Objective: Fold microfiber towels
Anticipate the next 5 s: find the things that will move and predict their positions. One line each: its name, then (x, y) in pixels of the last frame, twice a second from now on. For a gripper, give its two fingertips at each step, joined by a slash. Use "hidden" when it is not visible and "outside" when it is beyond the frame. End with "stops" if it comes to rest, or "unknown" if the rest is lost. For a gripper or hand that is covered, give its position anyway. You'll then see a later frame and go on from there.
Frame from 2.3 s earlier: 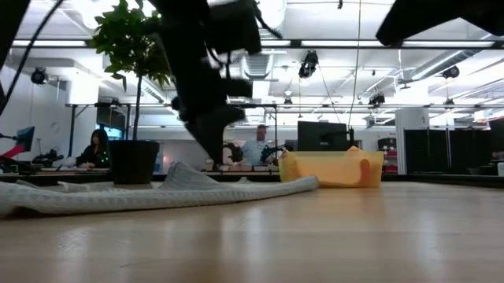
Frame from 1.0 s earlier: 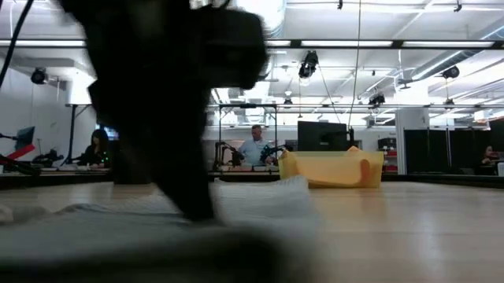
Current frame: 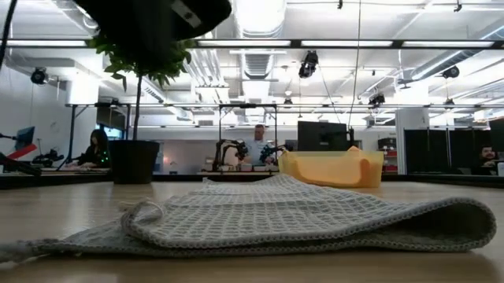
gray waffle towel: (264, 220) (264, 220) (258, 220) (274, 219) (287, 219) (275, 210) (249, 191) (232, 178) (215, 165) (217, 167) (225, 174)
robot's left gripper: (187, 23)/(186, 22) (184, 112)/(83, 105) (146, 224)/(41, 246) (142, 218)/(137, 219) (154, 204)/(150, 205) (151, 202)/(151, 202) (49, 83)/(48, 83) (101, 20)/(101, 20) (148, 87)/(148, 87) (181, 114)/(181, 114) (199, 127)/(199, 127)
robot's right gripper: outside outside outside outside outside/(412, 160) (459, 262)/(409, 238) (487, 65)/(486, 65) (361, 25)/(361, 25) (304, 106)/(304, 106) (296, 140)/(296, 140) (296, 148)/(296, 148)

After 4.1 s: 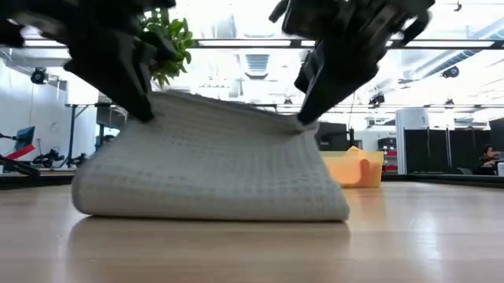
gray waffle towel: (211, 162) (219, 169) (227, 175) (233, 183) (232, 193) (232, 193) (232, 193) (232, 193) (232, 193) (206, 173) (225, 167)
robot's left gripper: (155, 97)/(155, 97) (185, 118)/(185, 118) (202, 131)/(202, 131) (203, 147)/(203, 148) (187, 139)/(188, 140) (98, 118)/(80, 95) (180, 100)/(183, 87) (179, 118)/(166, 117) (164, 184)/(148, 191) (103, 127)/(102, 126) (160, 94)/(160, 94)
robot's right gripper: (303, 119)/(303, 119) (295, 141)/(295, 141) (296, 150)/(296, 150) (295, 154)/(295, 154) (301, 119)/(301, 122) (382, 17)/(373, 42) (332, 88)/(340, 111) (313, 115)/(301, 118) (320, 227)/(308, 209) (345, 159)/(345, 159) (331, 131)/(331, 131)

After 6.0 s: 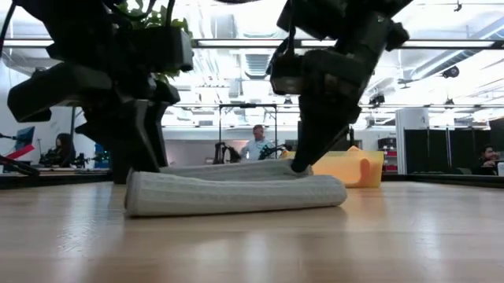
gray waffle towel: (233, 189) (233, 189) (235, 191) (240, 198) (245, 203) (249, 198) (254, 190) (268, 154) (284, 104) (282, 106) (274, 122)
robot's left gripper: (166, 156)/(162, 158) (170, 152)/(163, 157) (186, 155)/(184, 157) (155, 224)/(148, 227) (159, 226)/(157, 226) (165, 221)/(164, 220) (218, 88)/(220, 72) (229, 63)/(236, 36) (229, 57)/(236, 27) stops
robot's right gripper: (298, 169)/(298, 170) (302, 111)/(311, 130) (336, 162)/(368, 192) (311, 176)/(346, 210) (316, 182)/(351, 215) (330, 213)/(343, 226) (325, 195)/(326, 196) (298, 106)/(298, 106) (306, 58)/(306, 58) (300, 68)/(300, 68) (287, 109)/(287, 109)

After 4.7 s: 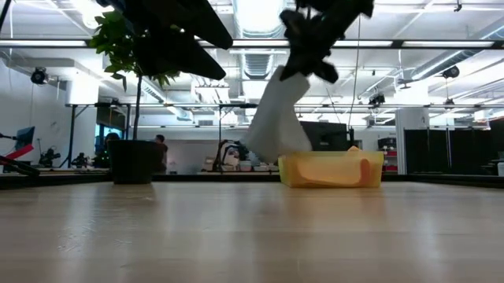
gray waffle towel: (277, 119) (272, 123) (268, 127) (280, 150) (312, 150) (325, 137) (340, 144) (354, 150) (369, 157) stops
yellow plastic bin: (332, 169) (332, 169) (332, 169) (332, 169) (350, 169) (348, 169) (353, 169) (358, 169) (363, 169) stops
robot's left gripper: (228, 57)/(236, 26) (226, 61)/(236, 29) (225, 62)/(238, 29) (226, 63)/(240, 30) (226, 63)/(240, 32) (228, 66)/(242, 36) (228, 67)/(242, 37) (232, 75)/(247, 51) (227, 83)/(242, 58) (223, 88)/(238, 64) (221, 92)/(236, 69)
robot's right gripper: (284, 80)/(284, 80) (272, 89)/(272, 90) (258, 80)/(258, 81) (290, 125)/(291, 125) (331, 134)/(331, 134) (343, 116)/(343, 117) (361, 119)/(361, 119) (376, 111)/(376, 111) (383, 143)/(383, 143) (383, 140)/(387, 137) (364, 135)/(374, 138)

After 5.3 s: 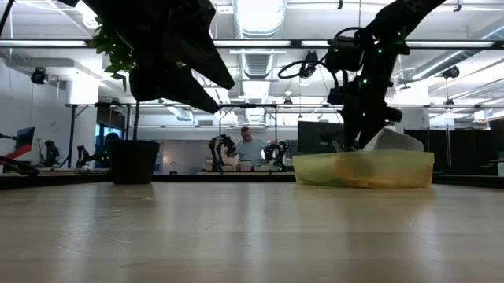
gray waffle towel: (373, 156) (373, 158) (373, 159) (371, 159) (370, 159) (370, 159) (370, 159) (370, 160) (378, 160) (386, 160) (391, 160)
yellow plastic bin: (363, 169) (363, 169) (363, 169) (363, 169) (363, 169) (363, 169) (364, 169) (364, 169) (376, 169) (385, 169) (391, 169)
robot's right gripper: (349, 147)/(360, 149) (351, 165)/(363, 165) (357, 166)/(358, 166) (354, 165)/(357, 165) (361, 134)/(370, 133) (378, 153)/(378, 153) (334, 136)/(334, 136) (298, 159)/(298, 159) (304, 161)/(305, 161) (316, 160)/(316, 160) (358, 149)/(358, 149)

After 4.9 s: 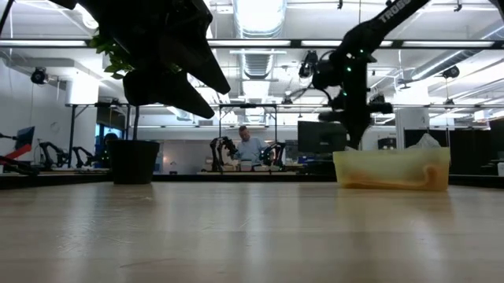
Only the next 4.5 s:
gray waffle towel: (391, 160) (391, 160) (385, 160) (379, 160) (377, 160) (376, 160) (367, 160) stops
yellow plastic bin: (391, 169) (391, 169) (387, 169) (381, 169) (379, 169) (378, 169) (368, 169) stops
robot's left gripper: (216, 98)/(231, 74) (214, 98)/(230, 72) (212, 98)/(230, 69) (213, 96)/(231, 68) (213, 97)/(231, 68) (216, 96)/(235, 70) (218, 95)/(237, 68) stops
robot's right gripper: (350, 144)/(350, 144) (360, 167)/(361, 167) (343, 170)/(343, 170) (327, 167)/(327, 167) (326, 170)/(326, 170) (350, 167)/(350, 167) (336, 166)/(336, 166) (319, 163)/(319, 163) (309, 161)/(309, 161) (320, 153)/(320, 153)

